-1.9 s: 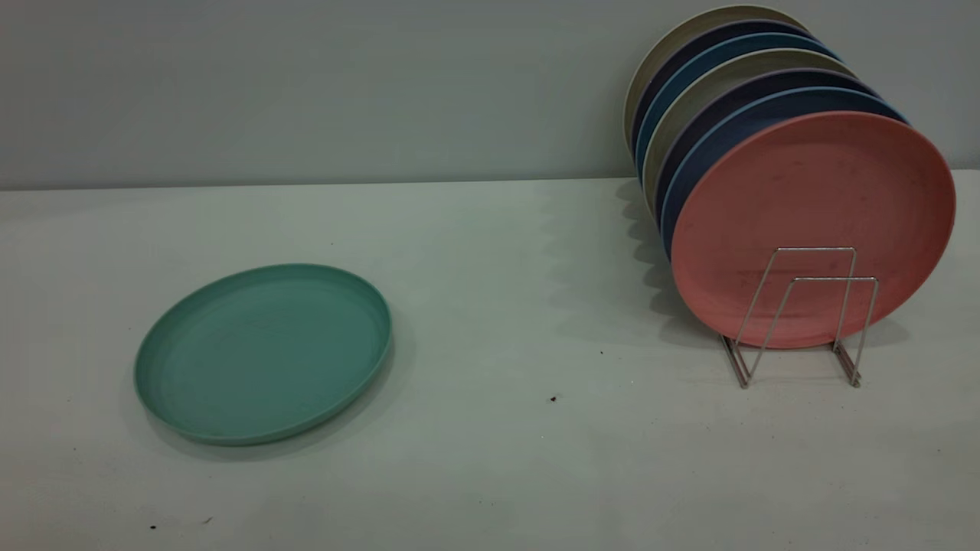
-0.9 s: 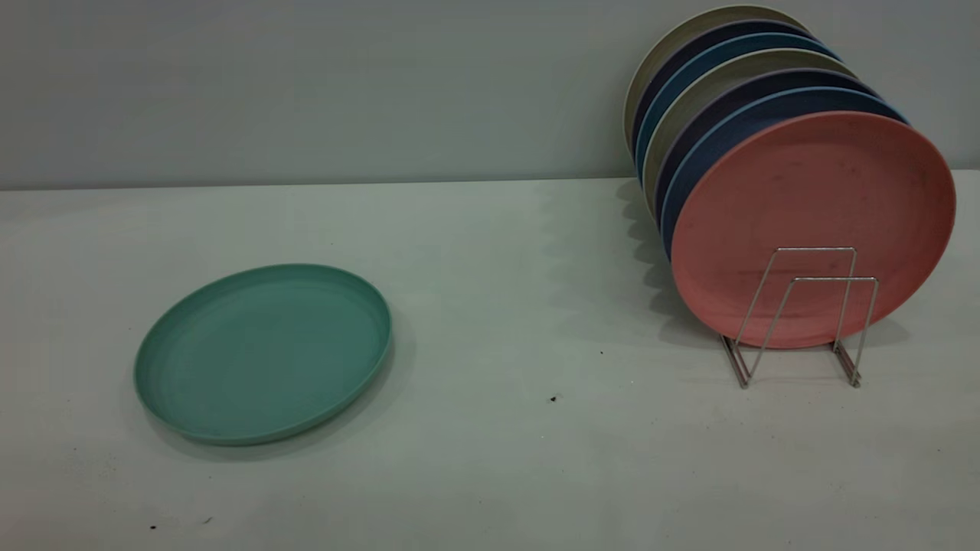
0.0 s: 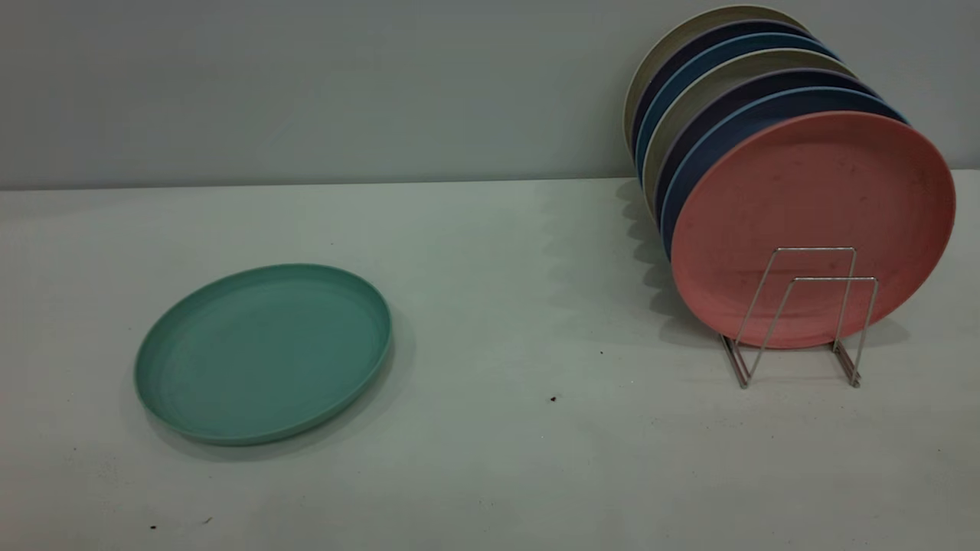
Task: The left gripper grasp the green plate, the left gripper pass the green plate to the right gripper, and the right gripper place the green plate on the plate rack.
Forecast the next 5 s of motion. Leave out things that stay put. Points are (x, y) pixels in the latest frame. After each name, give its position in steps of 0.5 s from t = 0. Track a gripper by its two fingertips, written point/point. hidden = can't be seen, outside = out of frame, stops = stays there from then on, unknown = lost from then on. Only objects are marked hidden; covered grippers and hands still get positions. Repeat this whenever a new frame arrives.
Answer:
green plate: (263, 354) (263, 354) (263, 354) (263, 354) (263, 354) (263, 354) (263, 354) (286, 344) (298, 365) (302, 282) (356, 241)
robot's left gripper: outside outside outside (80, 328)/(148, 310) (103, 375)/(161, 346) (110, 413)/(167, 382) (135, 423)/(181, 396) (172, 387)/(194, 371) (185, 392)/(186, 391) (167, 311)/(168, 310) (259, 250)/(260, 249)
robot's right gripper: outside outside outside outside (978, 172)/outside (978, 172)/outside (978, 172)/outside (978, 172)/outside (975, 176)/outside (928, 149)/outside (796, 140)/(839, 158)

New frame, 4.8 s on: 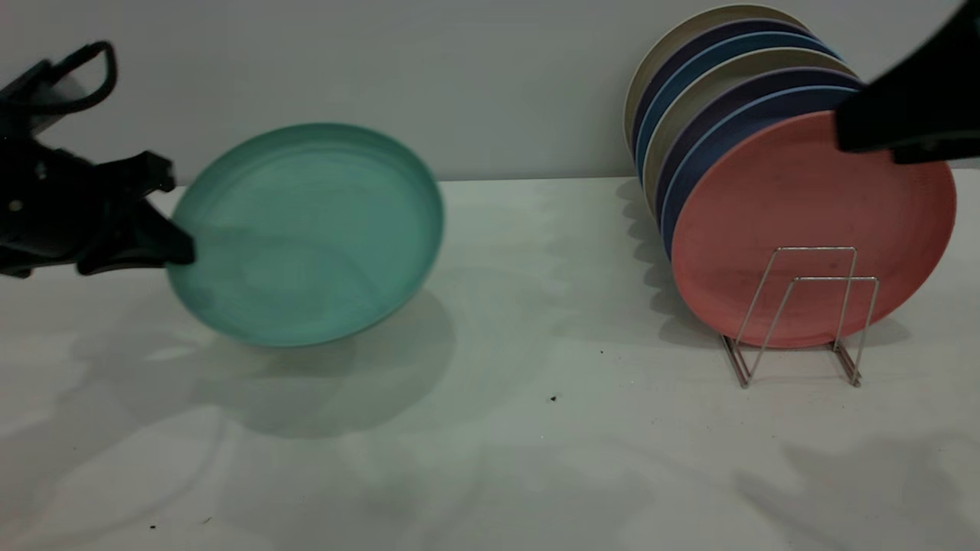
green plate: (305, 234) (411, 249) (516, 264) (593, 266) (621, 262) (632, 260) (635, 255) (640, 271) (760, 346) (799, 248) (839, 150)
robot's left gripper: (186, 251)/(187, 251) (335, 263)/(336, 263) (406, 259)/(407, 258) (449, 253)/(450, 252) (473, 248)/(474, 248) (484, 251)/(485, 251) (480, 220)/(505, 208) (406, 207)/(457, 197) (232, 210)/(279, 190) (205, 205)/(254, 185) (202, 204)/(251, 184)
robot's right gripper: (842, 132)/(890, 145) (773, 192)/(815, 209) (738, 225)/(774, 245) (741, 227)/(778, 246) (735, 219)/(766, 239) (737, 216)/(748, 225) (744, 224)/(749, 228) (741, 224)/(746, 226) (820, 238)/(821, 231) (881, 106)/(881, 97) (892, 24)/(891, 15)

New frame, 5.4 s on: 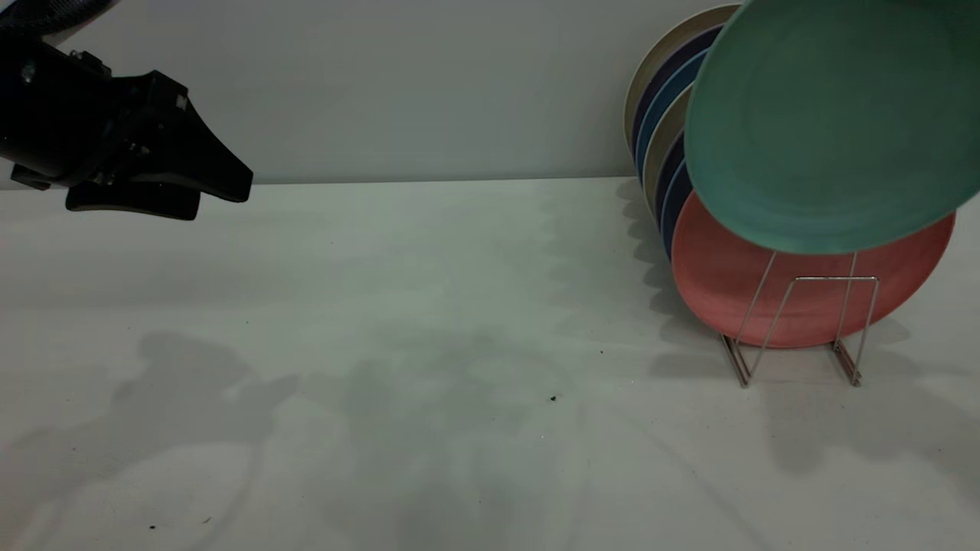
green plate: (848, 104) (851, 117) (859, 124) (862, 146) (863, 163) (854, 193) (841, 234) (833, 257) stops
robot's left gripper: (200, 203)/(249, 184) (199, 202)/(248, 184) (199, 202)/(248, 184) (199, 202)/(248, 184) (197, 202)/(247, 184) (197, 201)/(246, 183) (181, 210)/(233, 193) outside/(61, 280) outside outside outside
robot's right gripper: outside (882, 8)/outside (896, 13)/(896, 5) (898, 39)/(898, 31) (886, 71)/(885, 63) (877, 89)/(875, 61) (856, 117)/(863, 97) (872, 92)/(902, 100) outside outside outside

